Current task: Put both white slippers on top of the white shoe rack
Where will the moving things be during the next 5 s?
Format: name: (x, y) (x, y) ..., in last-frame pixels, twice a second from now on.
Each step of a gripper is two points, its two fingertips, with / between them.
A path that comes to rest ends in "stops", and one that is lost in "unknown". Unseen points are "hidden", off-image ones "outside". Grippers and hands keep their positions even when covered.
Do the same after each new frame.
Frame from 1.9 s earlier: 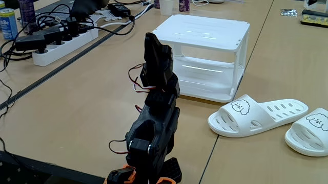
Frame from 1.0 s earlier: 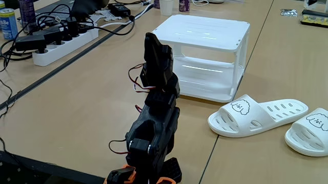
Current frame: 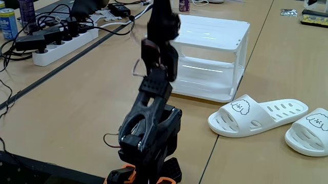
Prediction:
white slipper with dog drawing: (257, 117) (257, 117) (257, 117) (257, 117) (257, 117) (257, 117) (259, 114) (263, 110) (281, 70) (264, 21) (228, 7)
gripper: outside outside (208, 77)/(205, 81) (211, 90)/(207, 97) (225, 91)/(219, 103) (232, 100)/(225, 112) (244, 99)/(237, 111) (245, 100)/(243, 102) (264, 61)/(263, 62) (259, 0)/(259, 2) outside

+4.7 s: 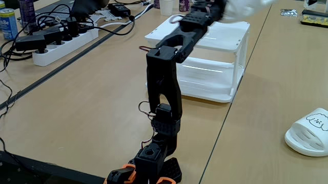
white slipper with dog drawing: (245, 5) (217, 7) (190, 10) (177, 14) (174, 20) stops
gripper: outside outside outside/(171, 1) outside/(168, 0) (172, 3)/(169, 16) (183, 12)/(180, 24) (186, 8)/(183, 21) (286, 59)/(278, 72) (295, 103)/(288, 115) (309, 111)/(300, 125) (320, 118)/(311, 132)

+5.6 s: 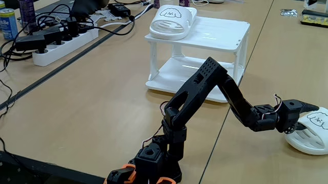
white slipper with dog drawing: (312, 131) (314, 112) (316, 93) (310, 73) (272, 49) (234, 26) (228, 25) (221, 24) (217, 24) (216, 24) (214, 25)
gripper: (320, 111)/(314, 122) (325, 114)/(321, 122) (324, 111)/(323, 112) (316, 55)/(316, 56) (259, 19)/(258, 20) (232, 17)/(231, 18) (226, 16)/(225, 17) (222, 15)/(222, 17) (218, 15)/(218, 16) (218, 13)/(216, 21) (210, 9)/(207, 20)

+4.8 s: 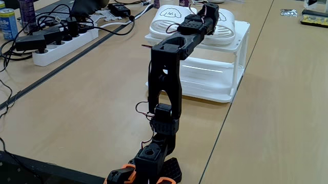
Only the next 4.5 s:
gripper: (218, 10)/(214, 21) (205, 5)/(202, 16) (212, 15)/(209, 26) (210, 11)/(207, 22) (209, 17)/(208, 19) (189, 8)/(189, 8) (158, 17)/(158, 17) (152, 32)/(152, 32) stops

